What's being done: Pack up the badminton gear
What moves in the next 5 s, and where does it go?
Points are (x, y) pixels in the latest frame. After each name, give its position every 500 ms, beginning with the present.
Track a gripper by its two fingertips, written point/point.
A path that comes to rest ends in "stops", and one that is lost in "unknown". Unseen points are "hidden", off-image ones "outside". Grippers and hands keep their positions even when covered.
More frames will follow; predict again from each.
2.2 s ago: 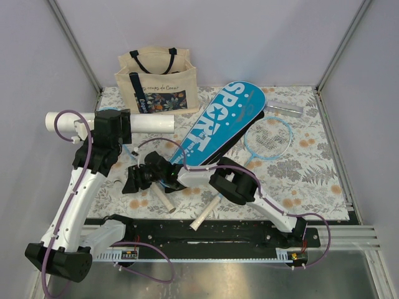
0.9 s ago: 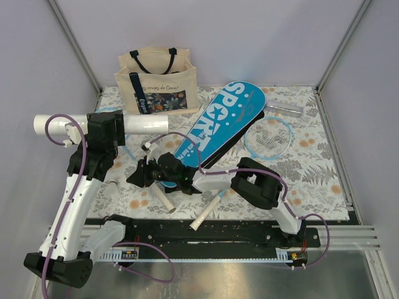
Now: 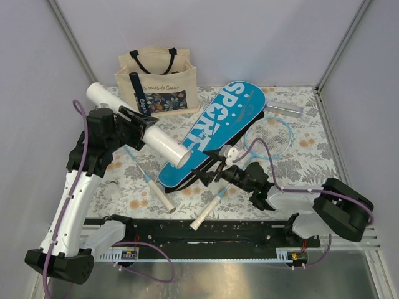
white shuttlecock tube: (138, 125) (169, 138) (180, 156) (182, 166) (183, 167) (185, 168) (187, 167) (189, 165) (191, 163) (199, 142) (206, 135)
robot's left gripper: (152, 133)/(157, 119) (178, 150)/(185, 141) (189, 173)/(197, 166) (190, 179)/(198, 172) (192, 182)/(200, 175) (193, 183)/(201, 176) (192, 177)/(204, 168) (182, 163)/(196, 155) (140, 123)/(159, 111) (99, 152)/(115, 135) (100, 197)/(106, 176)
robot's right gripper: (192, 169)/(203, 151) (205, 159)/(214, 138) (203, 142)/(211, 124) (197, 140)/(202, 122) (194, 146)/(197, 129) (189, 144)/(190, 131) (192, 146)/(196, 131) (197, 148)/(202, 134) (197, 153)/(203, 137) (200, 149)/(209, 135) (204, 152)/(214, 137)

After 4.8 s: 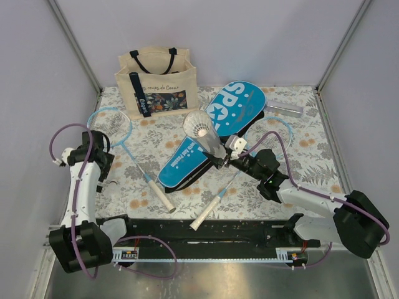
white shuttlecock tube: (206, 135) (208, 135) (209, 136) (197, 141) (202, 142) (207, 144) (207, 149) (207, 152) (206, 151) (207, 140) (221, 120)
white shuttlecock: (113, 189) (113, 189) (113, 184) (113, 158) (142, 131) (161, 136) hidden hidden hidden hidden hidden
robot's left gripper: (98, 188)/(106, 167) (108, 202)/(111, 181) (112, 185)/(112, 185) (115, 156)/(115, 156) (146, 130)/(146, 130) (157, 141)/(157, 141) (172, 149)/(172, 149) (182, 154)/(182, 154) (174, 150)/(182, 151) (157, 138)/(173, 139) (160, 139)/(176, 141)
robot's right gripper: (203, 151)/(213, 137) (205, 152)/(214, 138) (207, 153)/(217, 138) (216, 156)/(224, 142) (236, 151)/(244, 138) (240, 152)/(247, 139) (236, 155)/(243, 141) (233, 158)/(239, 144) (232, 158)/(239, 144) (233, 156)/(242, 143) (231, 154)/(243, 144)

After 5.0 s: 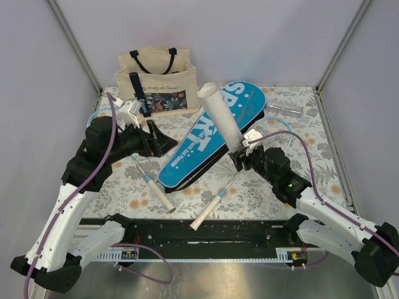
white shuttlecock tube: (222, 118) (226, 121) (208, 133) (208, 130) (208, 131) (205, 133) (201, 138) (193, 149) (188, 157) (190, 158) (191, 158)
robot's left gripper: (162, 139)/(177, 141) (194, 131)/(205, 139) (203, 126)/(214, 137) (205, 129)/(214, 136) (207, 131)/(217, 138) (208, 133)/(217, 139) (195, 136)/(206, 144) (180, 146)/(190, 159) (182, 156)/(189, 173) stops
robot's right gripper: (230, 153)/(242, 144) (210, 155)/(219, 147) (196, 166)/(204, 158) (194, 161)/(204, 155) (195, 162)/(205, 156) (199, 163)/(210, 157) (217, 160)/(228, 159) (246, 161)/(257, 167) (260, 174)/(270, 180) (263, 180)/(267, 183) (265, 182)/(265, 182)

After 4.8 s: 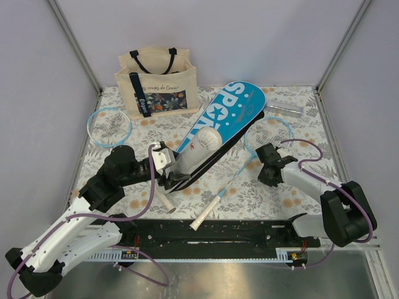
white shuttlecock: hidden hidden hidden (248, 138) (242, 145) (236, 148) (232, 151) hidden hidden hidden hidden
robot's right gripper: (265, 182)/(265, 182) (267, 175)/(267, 175) (259, 136)/(259, 136) (254, 133)/(254, 133) (241, 151)/(241, 151) (235, 154)/(235, 154) (230, 158)/(230, 158) (228, 160)/(228, 160) (226, 164)/(227, 161) (229, 154)/(229, 152) (223, 149)/(223, 148)

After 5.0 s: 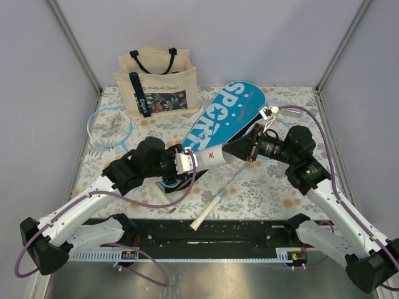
white shuttlecock tube: (187, 163) (188, 160) (190, 155) (197, 148) (203, 148) (206, 146) (245, 137) (286, 140) (306, 154) (309, 161) (309, 162)
robot's left gripper: (182, 158)/(186, 174) (182, 156)/(188, 172) (184, 152)/(192, 166) (192, 145)/(202, 157) (202, 147)/(212, 156) (196, 150)/(209, 164) (184, 147)/(199, 165) (169, 145)/(188, 159) (165, 143)/(186, 156) stops
robot's right gripper: (222, 148)/(223, 147) (225, 136)/(226, 135) (226, 125)/(233, 126) (232, 130)/(242, 124) (197, 141)/(204, 135) (197, 136)/(201, 134) (240, 122)/(250, 125) (285, 127)/(299, 131) (301, 142)/(315, 144) (302, 152)/(320, 153) (303, 150)/(322, 151)

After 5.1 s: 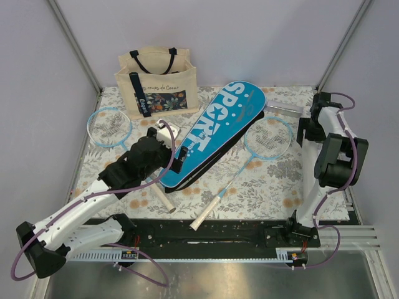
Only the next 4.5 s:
light blue badminton racket: (243, 169) (243, 169) (243, 169) (243, 169) (243, 171) (243, 171) (243, 168) (247, 162) (253, 155) (259, 150)
robot's left gripper: (165, 143)/(185, 156) (181, 159)/(196, 170) (195, 192)/(206, 202) (200, 205)/(209, 214) (206, 210)/(210, 214) (204, 209)/(209, 213) (208, 208)/(213, 211) (205, 198)/(216, 205) (189, 153)/(202, 160) (191, 157)/(200, 165)
robot's right gripper: (303, 147)/(322, 149) (290, 132)/(306, 139) (258, 144)/(270, 151) (255, 149)/(265, 157) (242, 162)/(250, 170) (231, 172)/(239, 180) (225, 177)/(228, 181) (231, 172)/(231, 172) (235, 172)/(235, 172) (238, 173)/(238, 173)

